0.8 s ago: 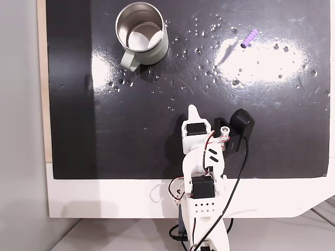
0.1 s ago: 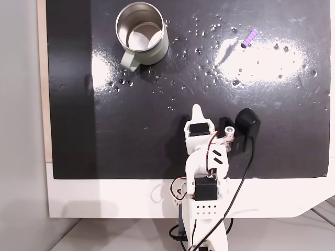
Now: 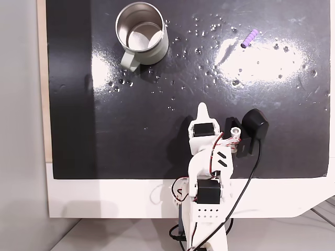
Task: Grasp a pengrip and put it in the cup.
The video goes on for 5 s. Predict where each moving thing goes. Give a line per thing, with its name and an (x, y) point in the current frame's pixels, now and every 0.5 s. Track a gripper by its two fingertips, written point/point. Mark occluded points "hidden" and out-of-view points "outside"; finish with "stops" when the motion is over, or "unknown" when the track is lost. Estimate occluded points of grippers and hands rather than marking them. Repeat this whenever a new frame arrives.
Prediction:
gripper: (205, 107)/(205, 107) (218, 84)/(218, 84) (244, 58)/(244, 58) (248, 52)/(248, 50) (266, 44)/(261, 32) (258, 37)/(249, 23) (252, 43)/(243, 33) (252, 44)/(251, 44) (257, 34)/(257, 33) (211, 13)/(210, 12) (154, 19)/(154, 18)

